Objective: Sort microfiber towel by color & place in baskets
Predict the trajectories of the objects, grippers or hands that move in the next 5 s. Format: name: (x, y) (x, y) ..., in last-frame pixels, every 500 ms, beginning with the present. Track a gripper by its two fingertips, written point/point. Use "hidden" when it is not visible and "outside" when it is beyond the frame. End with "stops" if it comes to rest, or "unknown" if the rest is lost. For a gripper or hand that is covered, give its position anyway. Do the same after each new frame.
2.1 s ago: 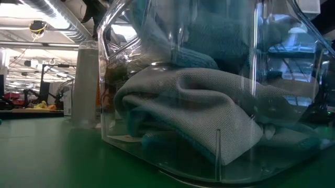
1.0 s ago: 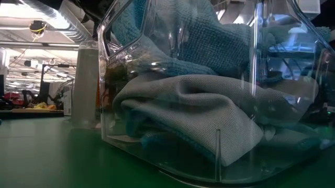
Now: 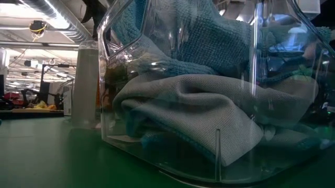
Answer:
light blue microfiber towel: (198, 39) (198, 39) (198, 39) (198, 39) (198, 39) (198, 39) (198, 39) (198, 39) (198, 39) (197, 40) (195, 46)
teal microfiber towel: (1, 122) (1, 122) (1, 122) (1, 122) (1, 122) (1, 122) (10, 82) (18, 51) hidden hidden (237, 15)
robot's left gripper: outside outside outside outside outside outside outside outside outside outside (212, 6)/(212, 4)

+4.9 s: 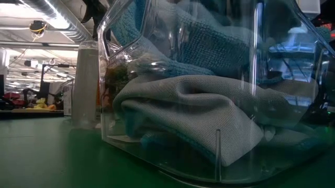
light blue microfiber towel: (196, 43) (193, 56) (193, 57) (194, 57) (194, 55) stops
teal microfiber towel: (238, 11) (230, 31) (230, 27) (231, 23) (231, 21) stops
robot's left gripper: outside (197, 53)/(197, 52) (198, 49)/(199, 47) (201, 23)/(204, 9) outside outside outside outside outside (75, 12)/(75, 12) (84, 31)/(84, 31)
robot's right gripper: outside outside outside outside outside outside outside outside outside outside (283, 15)/(283, 15)

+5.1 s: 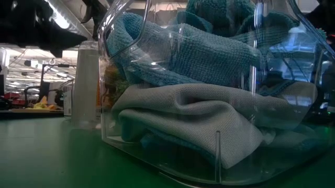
robot's left gripper: (86, 38)/(86, 38) (90, 38)/(90, 38) (92, 40)/(92, 40) (92, 49)/(92, 49) stops
robot's right gripper: (282, 19)/(282, 19) (278, 23)/(278, 23) (266, 30)/(266, 31) (261, 50)/(261, 50) (260, 61)/(260, 62) (260, 62)/(260, 62) (260, 61)/(260, 61) (261, 55)/(261, 55) stops

